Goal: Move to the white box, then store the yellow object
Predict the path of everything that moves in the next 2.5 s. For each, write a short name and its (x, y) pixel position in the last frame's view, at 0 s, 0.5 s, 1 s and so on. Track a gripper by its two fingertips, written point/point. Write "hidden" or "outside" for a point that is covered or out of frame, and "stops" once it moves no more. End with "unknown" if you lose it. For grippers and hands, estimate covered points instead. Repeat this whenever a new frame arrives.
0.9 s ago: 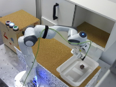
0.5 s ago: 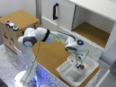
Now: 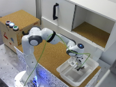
gripper: (78, 64)/(76, 62) (79, 63)/(77, 61) (80, 58)/(75, 54) (73, 51)/(68, 47) (65, 49)/(60, 45) (56, 49)/(51, 45)

